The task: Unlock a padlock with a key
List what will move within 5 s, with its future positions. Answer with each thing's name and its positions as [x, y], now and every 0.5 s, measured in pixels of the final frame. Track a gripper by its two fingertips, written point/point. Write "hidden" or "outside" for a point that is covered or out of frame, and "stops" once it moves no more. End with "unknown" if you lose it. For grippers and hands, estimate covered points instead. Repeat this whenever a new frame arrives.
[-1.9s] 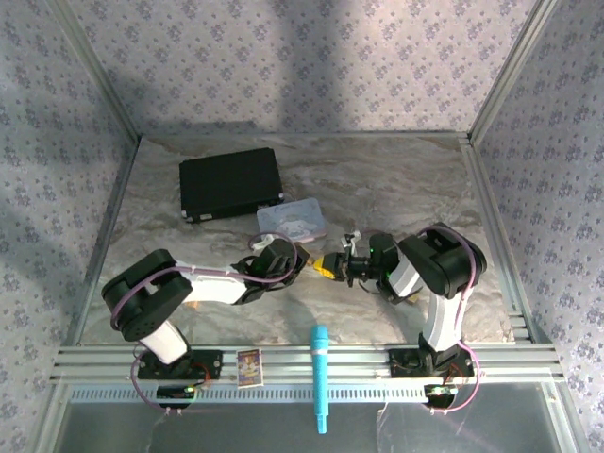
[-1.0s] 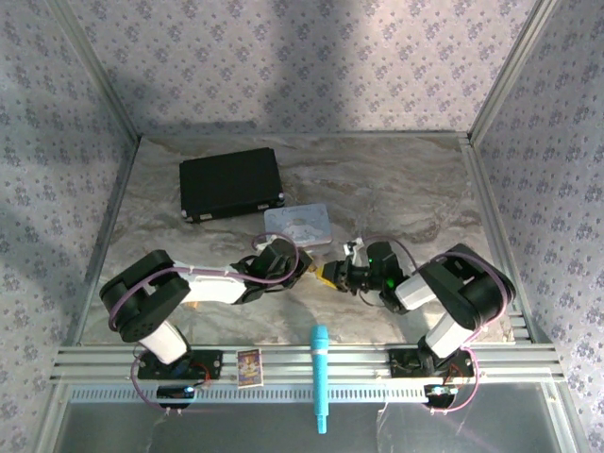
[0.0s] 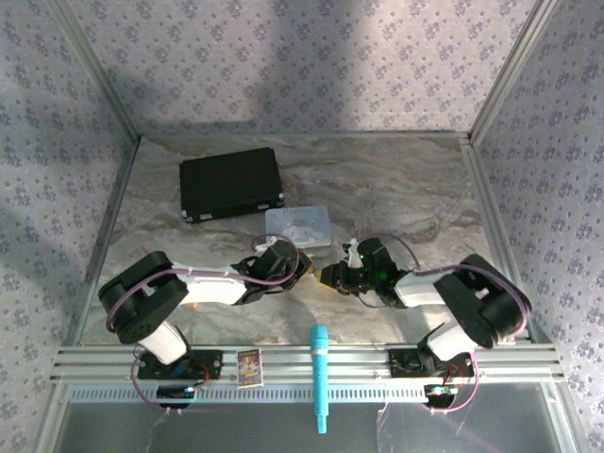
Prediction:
light blue and pink tin box: [298, 231] [298, 235] [298, 235] [298, 236] [297, 237] [297, 238] [297, 239] [297, 239] [297, 241] [293, 241] [290, 241]
brass long-shackle padlock: [306, 263] [307, 266] [306, 266] [305, 267] [304, 268] [303, 270] [302, 271] [301, 274] [300, 277] [292, 279] [284, 280]
small metal key: [317, 276] [318, 279] [316, 280] [314, 280] [313, 282] [312, 283] [311, 285] [311, 287] [307, 291] [295, 295] [281, 298]
robot's left gripper: [312, 259]/[313, 258] [313, 263]/[314, 261] [314, 264]/[315, 262] [312, 264]/[314, 262] [309, 265]/[310, 264] [309, 266]/[310, 264] [309, 267]/[310, 266] [307, 271]/[309, 269] [306, 274]/[307, 273] [298, 278]/[300, 277] [287, 278]/[290, 278]
robot's right gripper: [316, 278]/[319, 280] [322, 286]/[333, 282] [312, 281]/[320, 275] [314, 276]/[315, 276] [308, 282]/[312, 280] [308, 283]/[309, 282] [307, 285]/[307, 285] [309, 281]/[314, 280] [311, 276]/[320, 274] [314, 247]/[340, 246] [303, 246]/[329, 245]

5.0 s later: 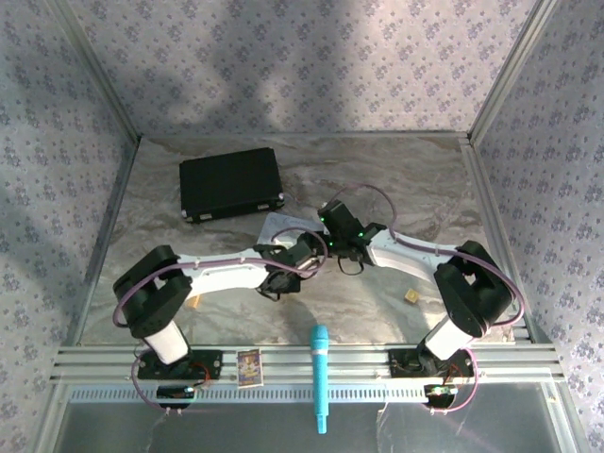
robot's left gripper: [288, 278]/[290, 278] [283, 278]/[289, 278] [281, 277]/[285, 278] [280, 277]/[285, 277] [282, 290]/[291, 292] [285, 293]/[294, 295] [264, 262]/[282, 262] [242, 248]/[275, 245] [227, 254]/[259, 244] stops
robot's right gripper: [303, 246]/[329, 245] [303, 246]/[329, 245] [302, 246]/[328, 246] [302, 245]/[327, 246] [297, 242]/[322, 244] [295, 238]/[319, 241] [305, 235]/[333, 235] [292, 259]/[320, 252] [275, 281]/[301, 275] [277, 279]/[292, 275] [279, 281]/[293, 278]

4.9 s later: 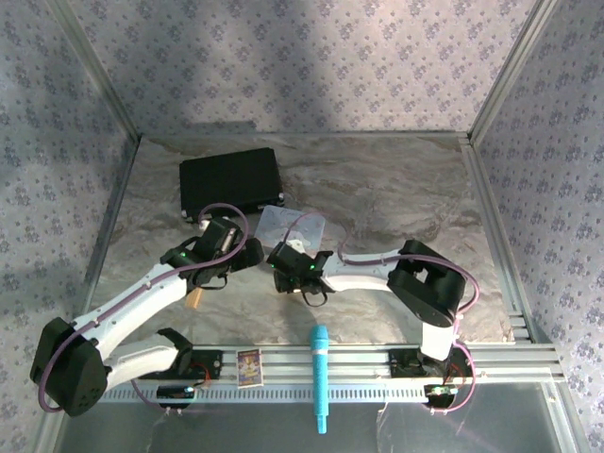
light blue and pink tin box: [289, 234] [294, 235] [300, 236] [307, 237] [307, 237] [307, 237] [307, 236] [308, 234] [308, 233] stops
brass long-shackle padlock: [282, 274] [291, 274] [301, 274] [311, 275] [315, 273] [317, 271] [320, 271] [321, 270] [322, 267] [321, 262] [320, 258]
robot's left gripper: [227, 255]/[259, 245] [227, 255]/[259, 244] [228, 233]/[263, 230] [247, 236]/[282, 240] [249, 236]/[283, 240] [249, 236]/[284, 240] [268, 221]/[298, 236] [301, 234]/[312, 259] [302, 237]/[308, 250] stops
robot's right gripper: [280, 280]/[293, 278] [284, 281]/[293, 279] [303, 281]/[311, 280] [308, 284]/[326, 282] [315, 283]/[328, 282] [316, 282]/[324, 282] [320, 281]/[324, 281] [322, 280]/[324, 280] [320, 274]/[322, 275] [320, 270]/[322, 271] [316, 265]/[317, 266]

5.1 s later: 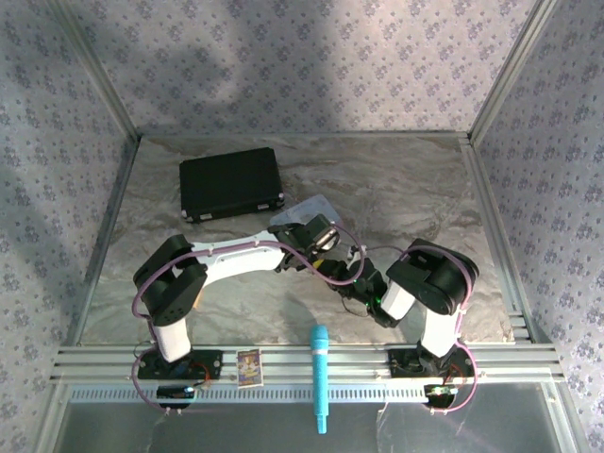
light blue and pink tin box: [307, 228] [307, 227] [307, 227] [307, 227] [306, 226] [304, 226] [302, 226] [300, 226] [296, 224] stops
brass long-shackle padlock: [320, 258] [323, 255] [324, 255] [324, 254] [329, 254] [337, 260] [345, 265] [353, 271] [357, 277] stops
robot's left gripper: [306, 235]/[311, 247] [306, 235]/[311, 246] [307, 236]/[312, 246] [307, 236]/[312, 246] [308, 238]/[313, 246] [306, 235]/[313, 247] [292, 232]/[308, 252] [283, 230]/[302, 250] [254, 224]/[280, 241] [233, 232]/[266, 245] [171, 218]/[207, 211]
robot's right gripper: [317, 264]/[318, 265] [325, 255]/[326, 256] [327, 255]/[328, 256] [325, 254]/[325, 256] [327, 255]/[328, 256] [331, 257]/[331, 259] [336, 266]/[337, 267] [351, 278]/[352, 278] [357, 284]/[367, 288] [368, 266]/[395, 269] [404, 231]/[435, 236]

